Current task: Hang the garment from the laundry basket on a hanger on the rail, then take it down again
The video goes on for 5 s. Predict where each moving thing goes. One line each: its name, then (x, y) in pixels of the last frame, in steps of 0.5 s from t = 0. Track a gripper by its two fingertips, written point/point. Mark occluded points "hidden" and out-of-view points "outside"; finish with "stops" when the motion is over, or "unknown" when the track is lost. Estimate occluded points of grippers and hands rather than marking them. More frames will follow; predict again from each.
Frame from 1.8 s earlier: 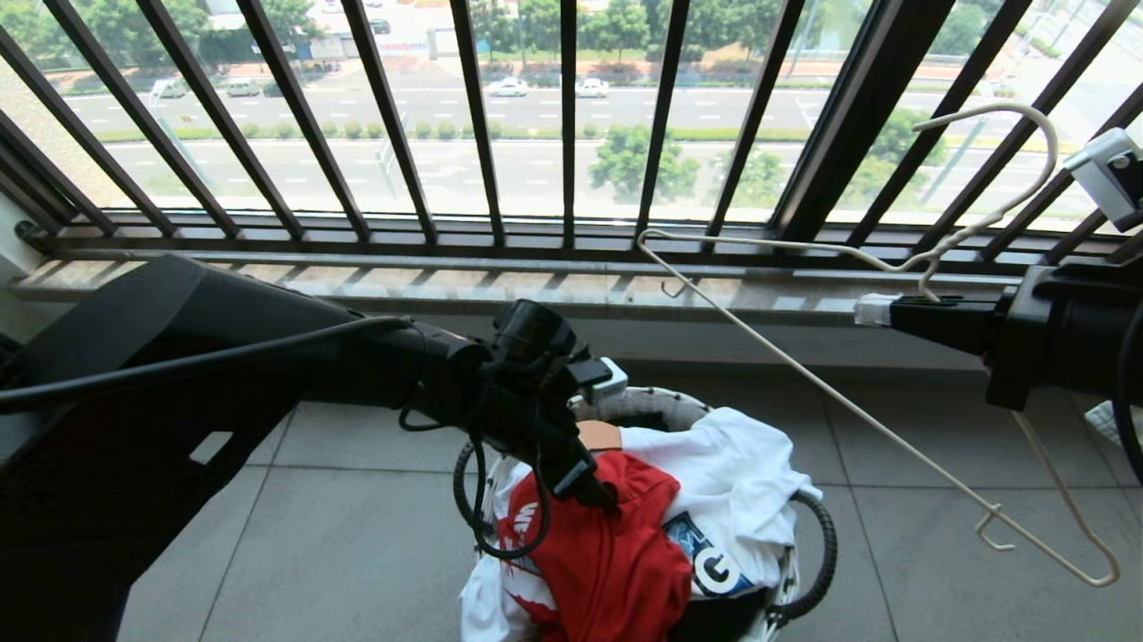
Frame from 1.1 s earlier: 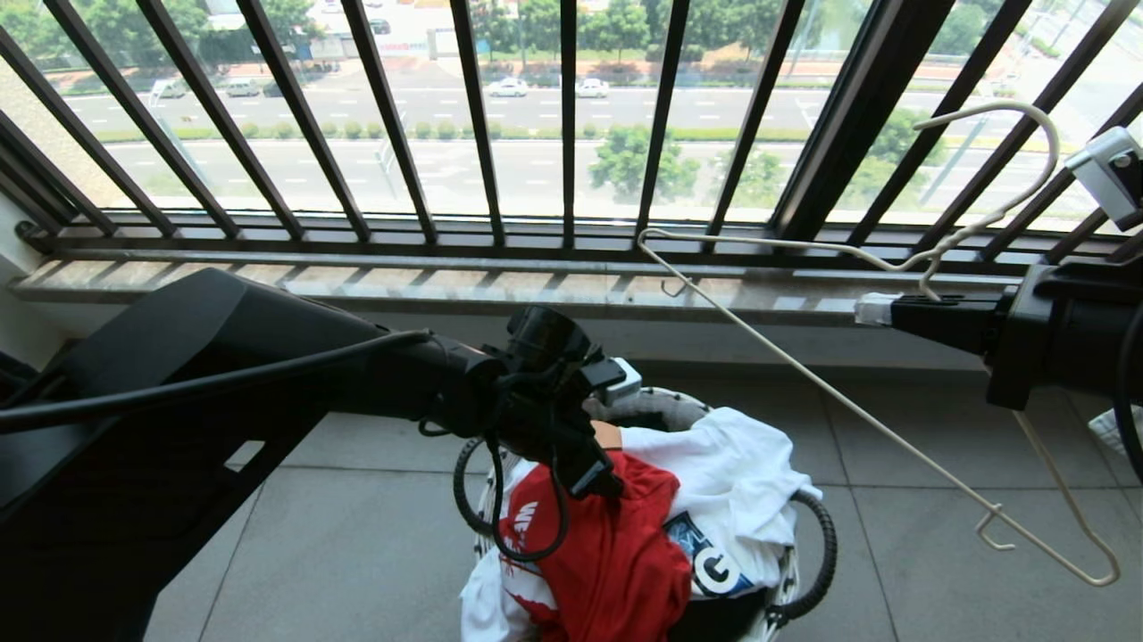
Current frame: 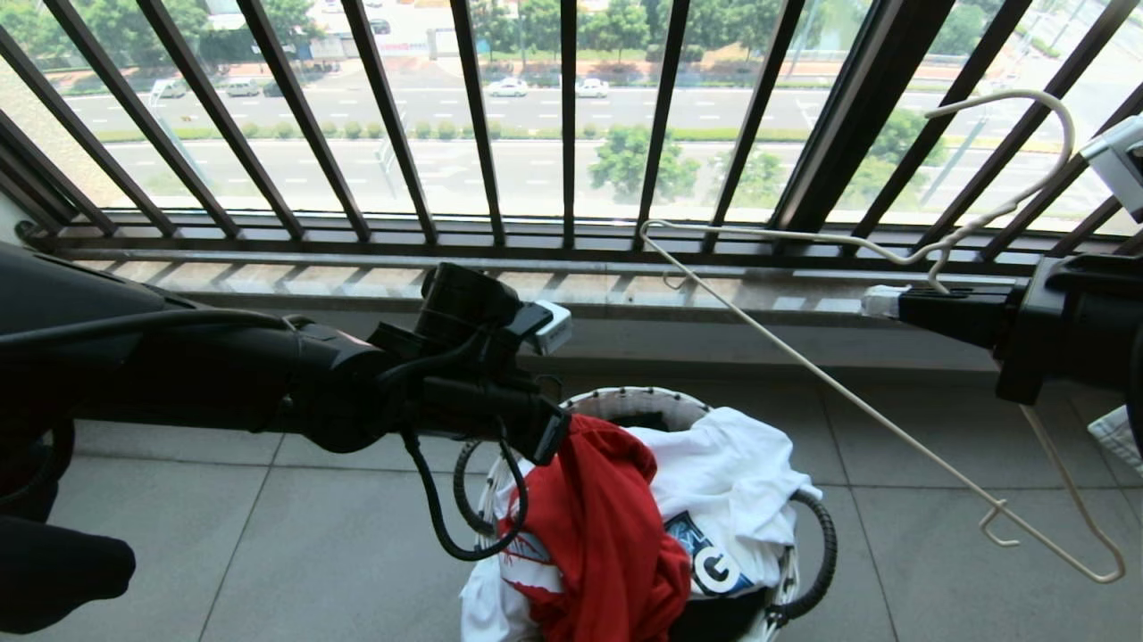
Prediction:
cream wire hanger: (911, 326) (915, 323) (919, 319) (923, 315) (928, 311) stops
robot's left gripper: (576, 419)/(578, 421) (492, 433)/(494, 435) (486, 491)/(488, 493) (488, 498)/(503, 511) (482, 484)/(527, 529) (475, 460)/(527, 517) (465, 443)/(523, 504) (463, 449)/(521, 506) (464, 436)/(523, 490) (473, 406)/(536, 451) (466, 432)/(526, 482)
robot's right gripper: (871, 297)/(874, 295) (880, 289)/(883, 287) (882, 287)/(885, 285) (884, 287)/(886, 285) (890, 281)/(893, 279) stops

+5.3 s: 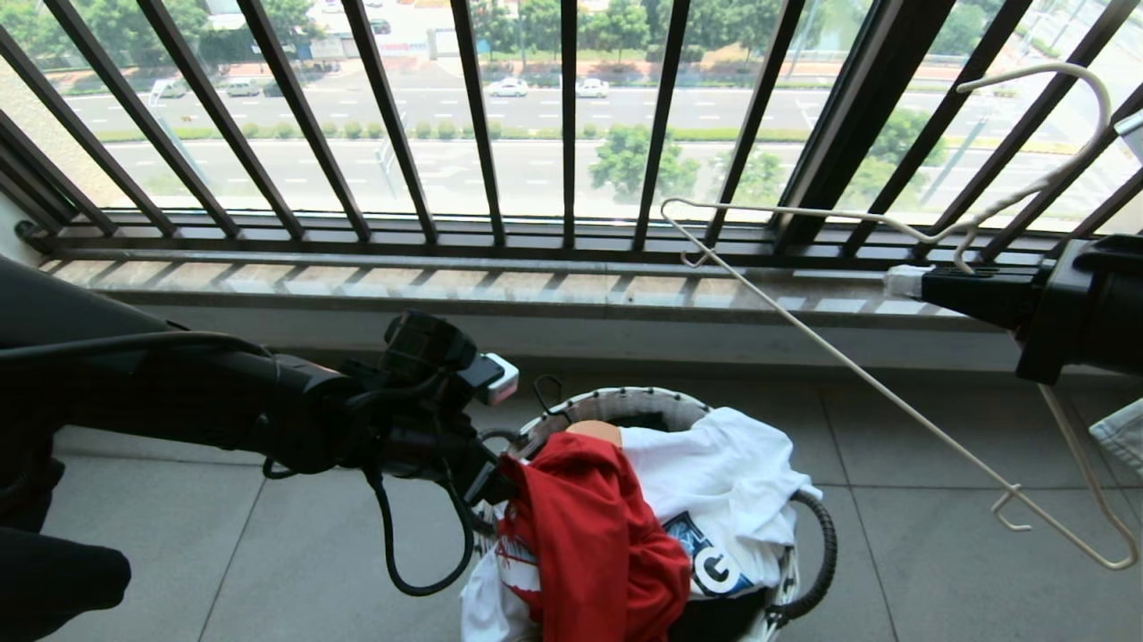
robot's left gripper: (467, 438)/(526, 489) (479, 420)/(535, 473) (482, 421)/(530, 483) (489, 427)/(533, 493) (504, 428)/(547, 495) (518, 448)/(539, 481) (536, 466)/(538, 469) (522, 445)/(525, 448) (516, 438)/(518, 440) (516, 440)/(519, 443) (528, 438)/(531, 441)

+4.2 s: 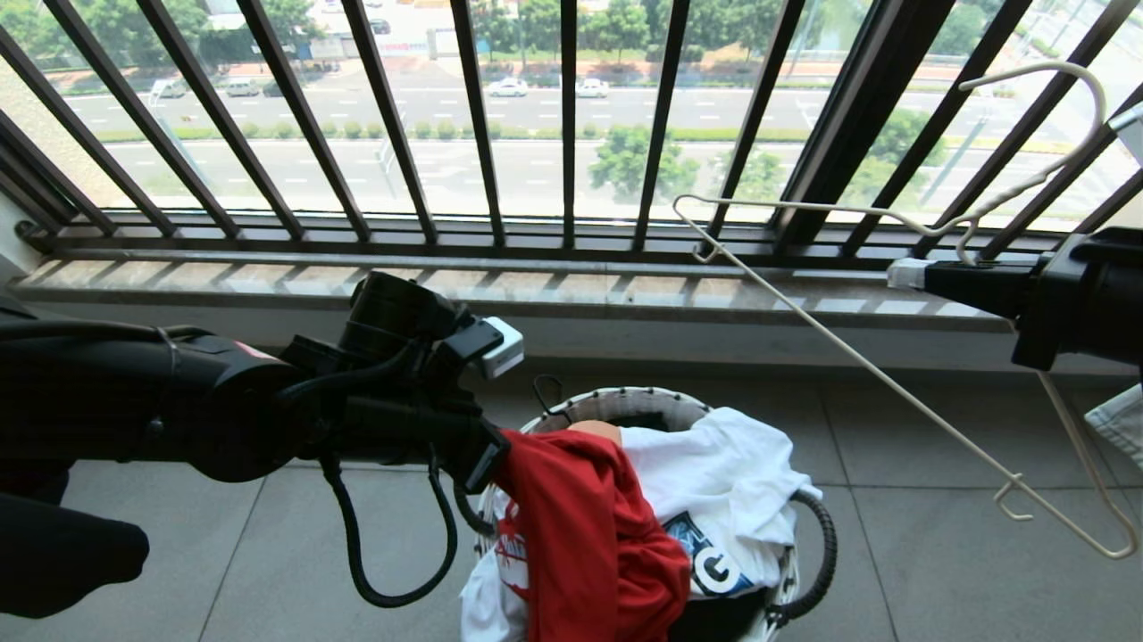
red T-shirt: (589, 539) (588, 543) (586, 548) (583, 553) (574, 560) (567, 563) (572, 546) (569, 524) (561, 485) (544, 449) (546, 438)
cream wire hanger: (936, 300) (938, 298) (941, 296) (943, 294) (949, 291) (952, 291) (945, 299) (928, 359) (919, 385) (934, 367) (954, 345)
robot's left gripper: (515, 438)/(518, 441) (521, 439)/(524, 442) (530, 439)/(533, 442) (531, 439)/(534, 441) (530, 439)/(533, 442) (529, 444)/(532, 447) (542, 402)/(545, 404) (532, 353)/(536, 354) (532, 264)/(536, 263) (498, 181)/(502, 178) (507, 148)/(512, 146)
robot's right gripper: (899, 270)/(901, 268) (896, 272)/(899, 270) (904, 266)/(906, 264) (910, 262)/(912, 260) (915, 257)/(918, 256) (915, 257)/(918, 256) (910, 263)/(912, 261) (878, 323)/(881, 321) (864, 349)/(866, 348) (881, 333)/(883, 332) (916, 305)/(918, 303)

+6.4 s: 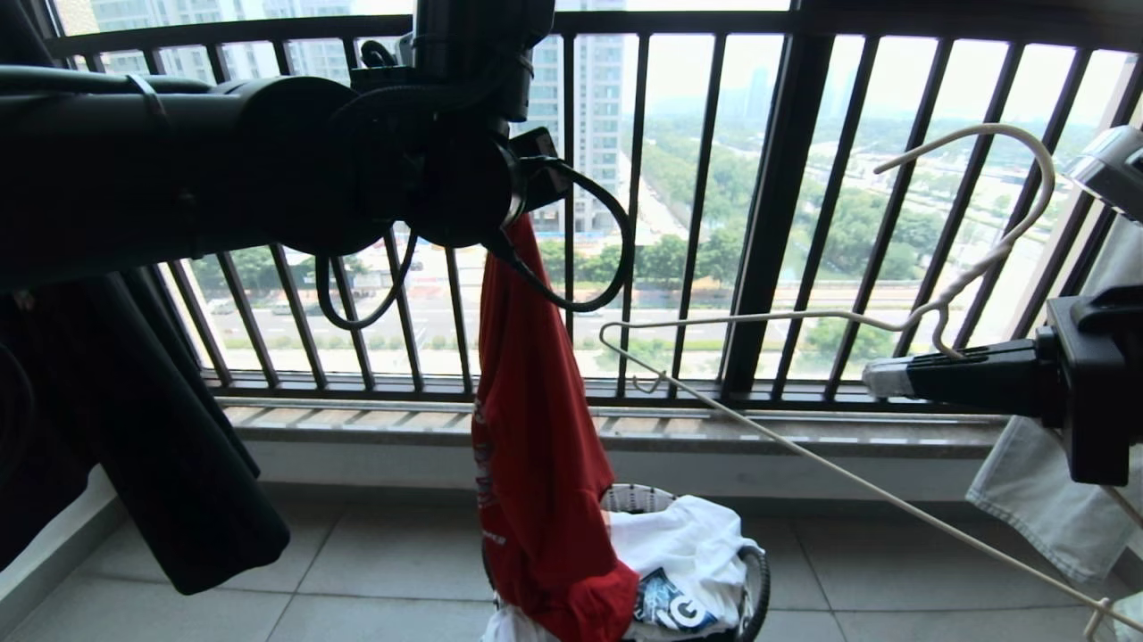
red T-shirt: (546, 451) (548, 462) (559, 476) (560, 477) (563, 480) (563, 478) (561, 475) (564, 466) (568, 451) (566, 448) (550, 469)
cream wire hanger: (925, 405) (856, 430) (830, 386) (824, 381) (825, 378) (827, 365) (824, 375) (819, 379) (831, 376) (840, 379) (843, 392)
robot's left gripper: (512, 185)/(517, 183) (524, 215)/(529, 213) (542, 258)/(546, 257) (540, 259)/(545, 258) (548, 262)/(552, 261) (547, 263)/(552, 262) (545, 261)/(550, 260) (540, 249)/(544, 248) (530, 233)/(535, 232) (532, 241)/(536, 239) (536, 254)/(540, 253)
robot's right gripper: (870, 371)/(871, 368) (805, 397)/(806, 395) (769, 343)/(771, 343) (759, 338)/(762, 339) (761, 337)/(763, 338) (766, 315)/(770, 316) (767, 326)/(770, 327) (762, 338)/(765, 339) (777, 337)/(782, 337) (786, 330)/(790, 330) (772, 348)/(776, 348)

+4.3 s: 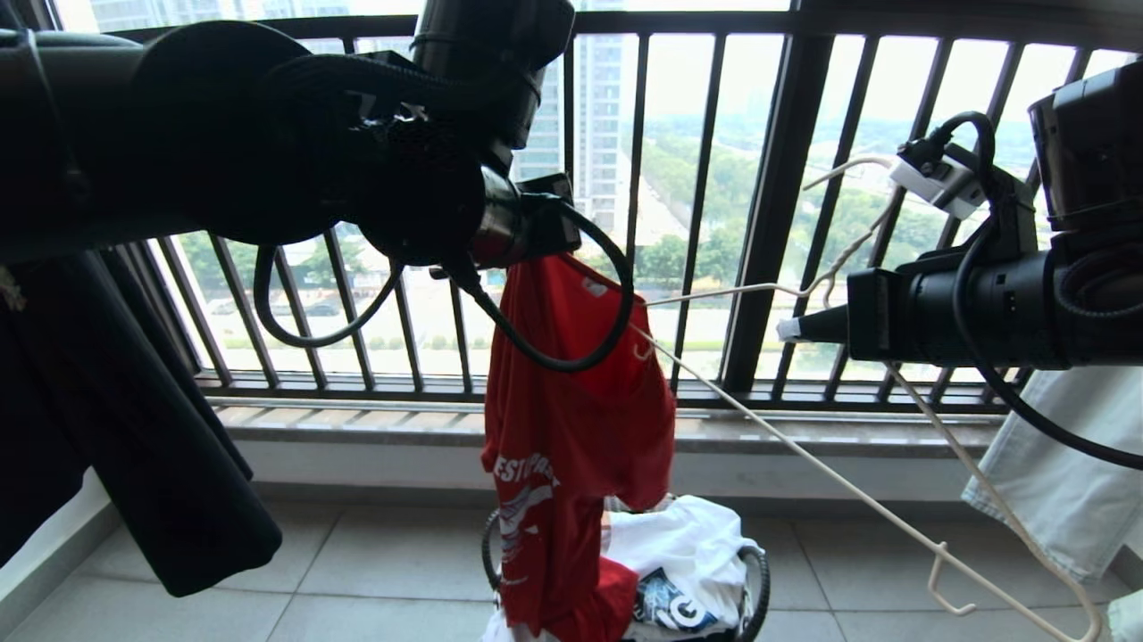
red T-shirt: (571, 440) (555, 462) (556, 477) (560, 482) (563, 488) (566, 493) (570, 497) (574, 498) (579, 498) (592, 500) (610, 499)
cream wire hanger: (839, 374) (842, 388) (842, 397) (835, 407) (831, 411) (831, 414) (830, 416) (827, 414) (824, 410) (816, 408) (805, 409)
robot's left gripper: (529, 234)/(533, 233) (534, 250)/(539, 249) (539, 264)/(544, 263) (542, 270)/(547, 269) (551, 276)/(555, 276) (560, 285)/(564, 284) (577, 293)/(582, 293) (585, 314)/(590, 313) (610, 318)/(615, 318) (638, 316)/(644, 316) (677, 325)/(683, 325)
robot's right gripper: (787, 327)/(791, 328) (777, 341)/(780, 342) (770, 353)/(774, 353) (767, 363)/(771, 362) (761, 369)/(765, 369) (762, 369)/(765, 369) (767, 387)/(770, 386) (766, 365)/(770, 363) (765, 367)/(769, 365) (763, 365)/(767, 363) (753, 364)/(757, 363)

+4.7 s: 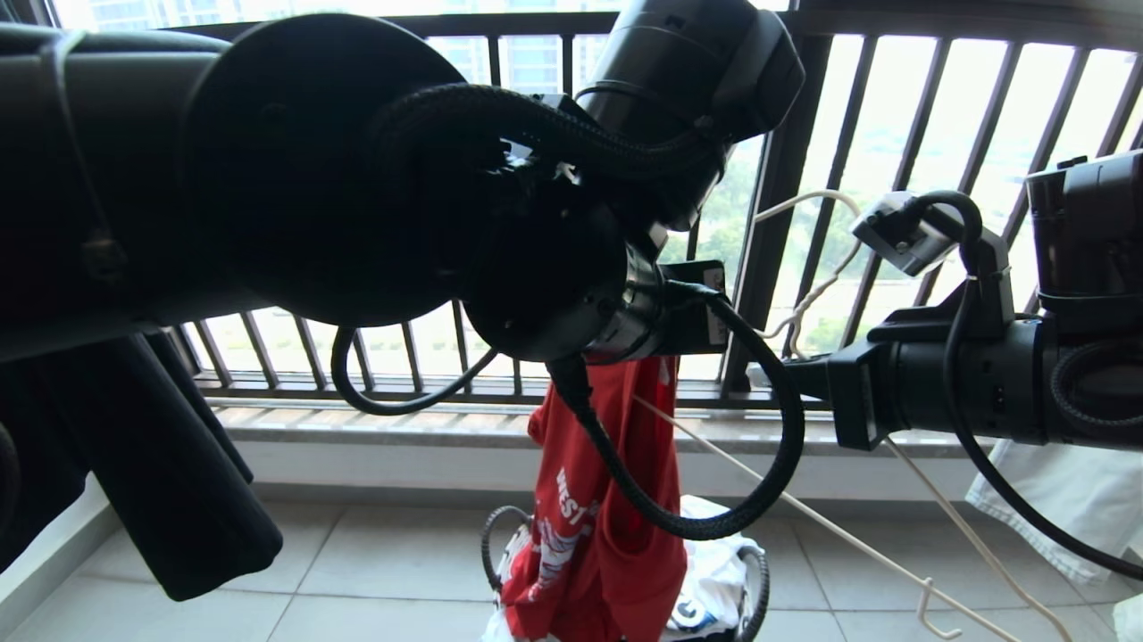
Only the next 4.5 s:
red T-shirt: (602, 501) (617, 497) (638, 489) (653, 481) (661, 477) (654, 484) (658, 488) (658, 487) (652, 486) (641, 477)
cream wire hanger: (811, 408) (799, 410) (787, 406) (784, 403) (788, 403) (787, 403) (784, 405) (784, 404) (785, 401) (781, 392)
robot's left gripper: (658, 320)/(664, 320) (690, 324)/(696, 323) (704, 289)/(712, 287) (723, 306)/(731, 304) (725, 248)/(732, 247) (770, 265)/(777, 264) (816, 278)/(824, 278) (789, 278)/(875, 281) (721, 302)/(885, 321) (575, 199)/(642, 201)
robot's right gripper: (759, 368)/(762, 366) (749, 368)/(753, 366) (738, 376)/(742, 374) (739, 365)/(742, 364) (738, 371)/(741, 369) (732, 367)/(735, 366) (729, 367)/(732, 366) (729, 366)/(732, 364) (733, 359)/(736, 358) (730, 352)/(733, 350)

